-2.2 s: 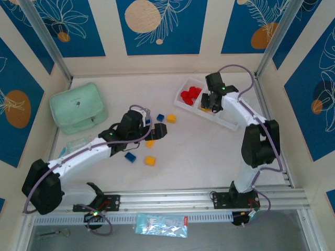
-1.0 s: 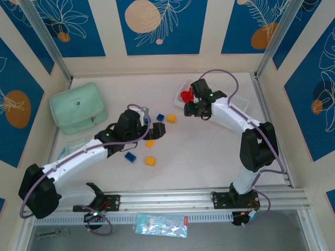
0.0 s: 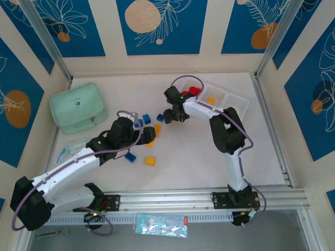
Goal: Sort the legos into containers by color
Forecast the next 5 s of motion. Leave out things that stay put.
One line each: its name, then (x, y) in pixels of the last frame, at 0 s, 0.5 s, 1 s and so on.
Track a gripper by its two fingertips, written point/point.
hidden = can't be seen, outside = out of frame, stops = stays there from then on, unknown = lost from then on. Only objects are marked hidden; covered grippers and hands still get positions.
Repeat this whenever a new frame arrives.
yellow lego brick: (171, 119) (172, 118) (177, 113) (183, 108) (209, 103) stops
robot's left gripper: (135, 133)/(152, 131) (135, 132)/(152, 130) (135, 132)/(152, 131) (141, 133)/(157, 132) (151, 132)/(166, 131) (153, 129)/(169, 128) (151, 126)/(167, 126) (140, 135)/(156, 134) (130, 139)/(147, 137) (127, 139)/(144, 136) (126, 139)/(144, 136)
robot's right gripper: (170, 120)/(182, 117) (170, 116)/(179, 113) (172, 117)/(176, 115) (180, 107)/(185, 106) (208, 101)/(213, 102) (208, 97)/(214, 98) (199, 98)/(208, 99) (175, 122)/(186, 121) (158, 136)/(170, 134) (153, 125)/(166, 125) (159, 130)/(169, 129)

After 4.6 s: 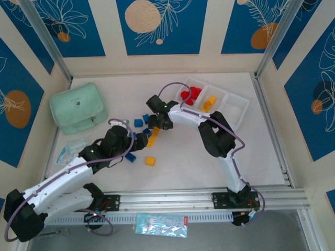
long yellow lego brick: (156, 130) (161, 133) (170, 127) (179, 121) (210, 109) (212, 108) (214, 108) hidden (214, 108) stops
robot's left gripper: (127, 139)/(144, 136) (126, 139)/(144, 136) (127, 139)/(144, 136) (137, 141)/(153, 138) (151, 135)/(166, 134) (153, 132)/(168, 131) (152, 130)/(168, 129) (138, 135)/(154, 134) (125, 141)/(142, 138) (119, 143)/(137, 139) (119, 144)/(136, 140)
robot's right gripper: (154, 126)/(166, 125) (159, 131)/(169, 130) (162, 132)/(167, 131) (177, 117)/(182, 117) (209, 105)/(214, 107) (211, 97)/(218, 99) (201, 97)/(211, 99) (179, 120)/(190, 120) (157, 138)/(169, 136) (145, 139)/(159, 137) (150, 143)/(163, 140)

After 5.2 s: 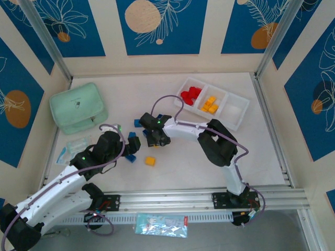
long yellow lego brick: (155, 142) (157, 141) (159, 141) hidden hidden (211, 99) hidden (211, 99) stops
robot's left gripper: (119, 144)/(136, 140) (119, 144)/(136, 140) (119, 144)/(136, 140) (129, 141)/(146, 138) (145, 135)/(161, 133) (147, 132)/(163, 130) (143, 131)/(159, 130) (128, 144)/(145, 141) (115, 152)/(132, 147) (112, 154)/(129, 148) (111, 154)/(128, 147)
robot's right gripper: (154, 143)/(164, 141) (154, 142)/(163, 140) (157, 142)/(162, 141) (173, 125)/(178, 125) (208, 104)/(212, 105) (209, 95)/(216, 97) (192, 105)/(202, 106) (166, 137)/(178, 135) (151, 158)/(163, 152) (149, 167)/(161, 158) (149, 161)/(156, 155)

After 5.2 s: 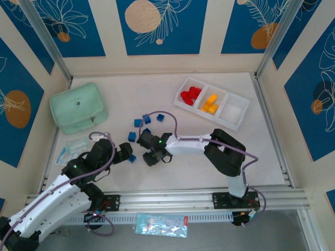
robot's left gripper: (111, 154)/(128, 147) (115, 152)/(132, 146) (135, 138)/(152, 135) (148, 128)/(164, 127) (148, 127)/(164, 125) (142, 130)/(158, 128) (127, 139)/(144, 136) (122, 140)/(139, 137) (122, 141)/(139, 137) (123, 139)/(140, 135) (136, 134)/(153, 132)
robot's right gripper: (150, 160)/(156, 156) (158, 145)/(163, 142) (199, 112)/(204, 112) (210, 92)/(215, 93) (205, 92)/(214, 94) (186, 106)/(197, 106) (161, 124)/(174, 121) (158, 120)/(170, 116) (162, 116)/(170, 113) (165, 115)/(169, 113) (202, 108)/(207, 108)

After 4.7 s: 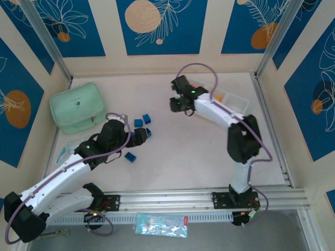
robot's left gripper: (126, 136)/(143, 132) (146, 133)/(162, 132) (158, 128)/(173, 128) (159, 126)/(174, 126) (155, 125)/(171, 126) (133, 133)/(151, 132) (120, 140)/(138, 138) (117, 142)/(135, 138) (117, 142)/(135, 138) (121, 142)/(139, 139) (137, 137)/(154, 135)
robot's right gripper: (175, 107)/(180, 106) (219, 113)/(224, 115) (234, 109)/(239, 111) (229, 105)/(238, 108) (209, 103)/(220, 106) (169, 129)/(181, 126) (145, 136)/(158, 131) (143, 134)/(153, 129) (146, 133)/(150, 131) (156, 129)/(161, 127) (198, 116)/(204, 117)

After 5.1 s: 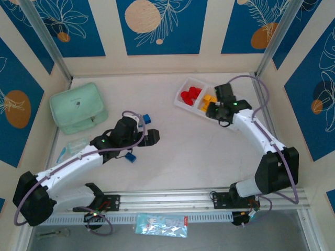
robot's left gripper: (141, 136)/(157, 135) (153, 130)/(169, 130) (156, 128)/(172, 128) (153, 127)/(169, 127) (135, 135)/(152, 134) (122, 139)/(140, 137) (119, 139)/(137, 136) (118, 139)/(136, 136) (118, 139)/(136, 136) (127, 139)/(144, 137) (146, 134)/(162, 134)
robot's right gripper: (210, 113)/(216, 114) (233, 107)/(238, 110) (235, 103)/(242, 107) (214, 101)/(225, 104) (177, 118)/(189, 117) (149, 125)/(161, 121) (144, 123)/(155, 118) (145, 120)/(152, 117) (148, 121)/(153, 119) (165, 121)/(170, 119) (208, 112)/(213, 113)

